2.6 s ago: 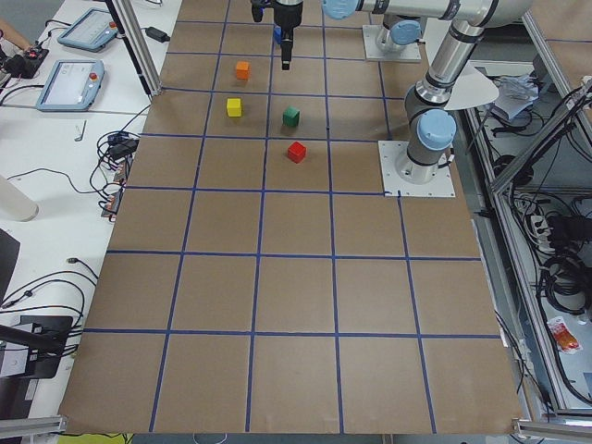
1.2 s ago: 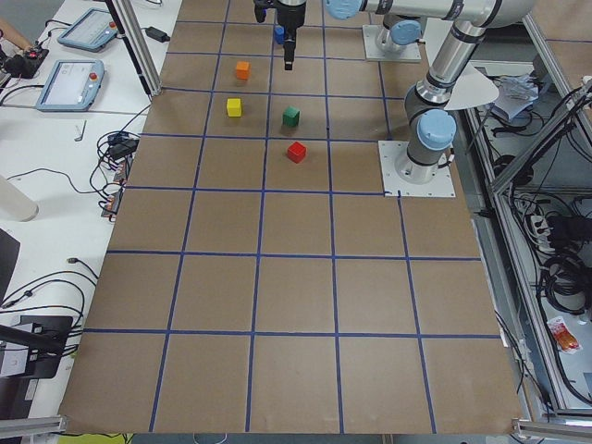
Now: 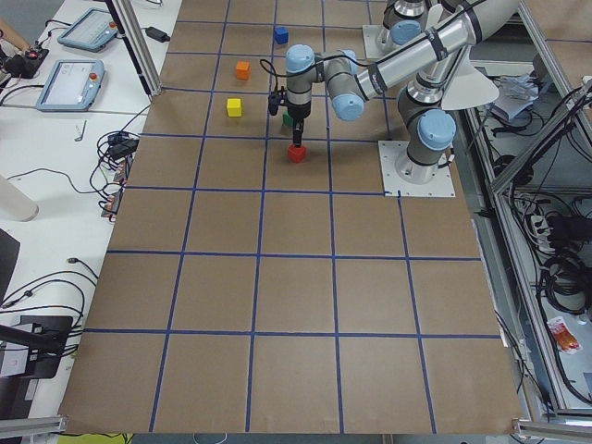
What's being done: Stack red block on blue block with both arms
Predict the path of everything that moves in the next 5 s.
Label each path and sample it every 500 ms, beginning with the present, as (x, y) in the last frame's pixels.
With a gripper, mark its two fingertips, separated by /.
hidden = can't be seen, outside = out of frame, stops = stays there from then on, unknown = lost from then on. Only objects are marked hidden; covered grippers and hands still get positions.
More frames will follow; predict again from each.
red block: (296, 152) (296, 152) (296, 152) (292, 146) (284, 135) (278, 121) (274, 100) (270, 83) (267, 87) stops
robot's left gripper: (298, 146)/(300, 128) (298, 157)/(301, 140) (298, 162)/(302, 145) (296, 160)/(298, 150) (287, 148)/(288, 138) (273, 116)/(273, 106) (274, 91)/(272, 82) (275, 92)/(273, 83) (271, 92)/(270, 78) (266, 87)/(266, 72) (270, 79)/(273, 62)
robot's right gripper: outside outside outside outside outside outside outside outside outside outside (269, 22)/(267, 11)

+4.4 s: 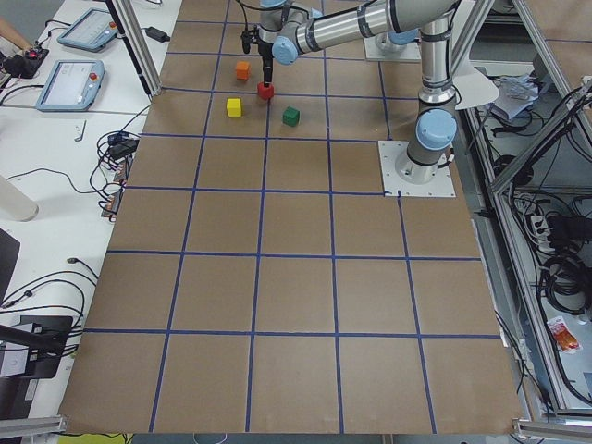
red block: (265, 90) (265, 90) (265, 90) (265, 90) (265, 90) (265, 89) (265, 88) (264, 87) (265, 66) (267, 35) (271, 22)
robot's left gripper: (268, 88)/(267, 72) (268, 83)/(270, 67) (282, 68)/(284, 51) (278, 66)/(280, 49) (276, 62)/(278, 44) (281, 62)/(283, 45) stops
robot's right gripper: outside (271, 15)/(270, 3) (268, 44)/(264, 32) (271, 66)/(264, 54) (270, 78)/(262, 66) (272, 88)/(263, 76) (272, 93)/(263, 81) (271, 92)/(265, 85) (269, 69)/(265, 62) (274, 23)/(271, 16) (284, 11)/(281, 6)

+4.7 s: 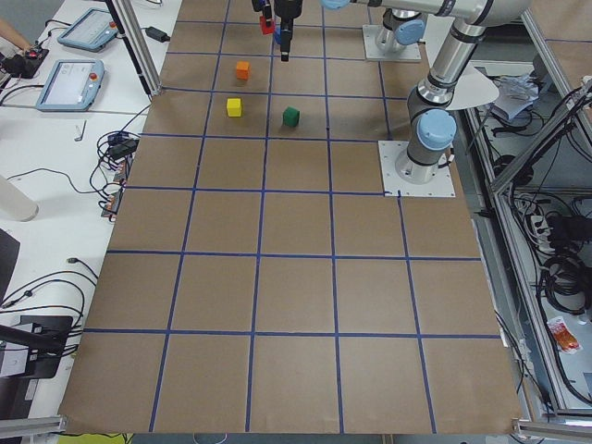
red block: (267, 25) (273, 21) (278, 17) (280, 20) stops
robot's right gripper: (277, 16)/(275, 10) (285, 11)/(282, 6) (285, 17)/(281, 12) (286, 21)/(282, 16) (286, 23)/(282, 17) (287, 25)/(283, 20) (287, 27)/(282, 21) (287, 27)/(283, 22) (288, 26)/(281, 17) (285, 12)/(280, 3) outside

